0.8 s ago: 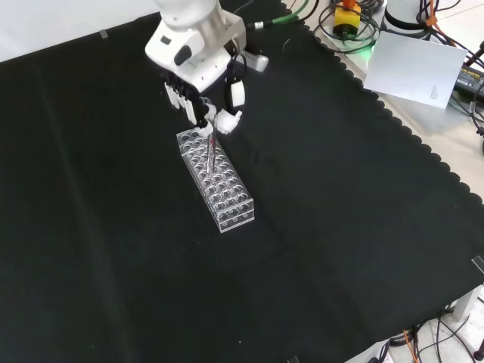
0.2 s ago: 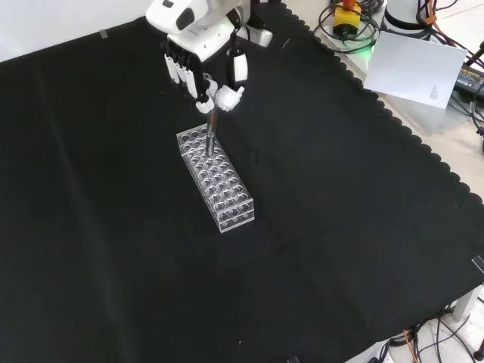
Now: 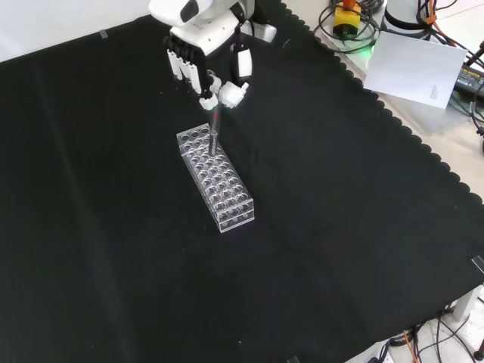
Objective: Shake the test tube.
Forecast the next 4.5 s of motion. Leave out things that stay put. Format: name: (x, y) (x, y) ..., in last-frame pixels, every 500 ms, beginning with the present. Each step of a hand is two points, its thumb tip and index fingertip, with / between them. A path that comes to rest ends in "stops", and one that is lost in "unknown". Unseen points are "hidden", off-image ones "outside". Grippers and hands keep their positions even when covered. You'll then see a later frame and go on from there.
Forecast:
clear glass test tube: (215, 123) (216, 119) (194, 72) (180, 38) (179, 39) (189, 65) (202, 96) (216, 126) (200, 99) (194, 90)
white five-fingered robot hand: (222, 97)/(210, 104) (225, 93)/(213, 99) (202, 50)/(189, 53) (189, 19)/(175, 18) (188, 18)/(174, 18) (198, 41)/(184, 44) (211, 70)/(198, 75) (224, 99)/(211, 107) (207, 76)/(195, 81) (201, 68)/(189, 73)

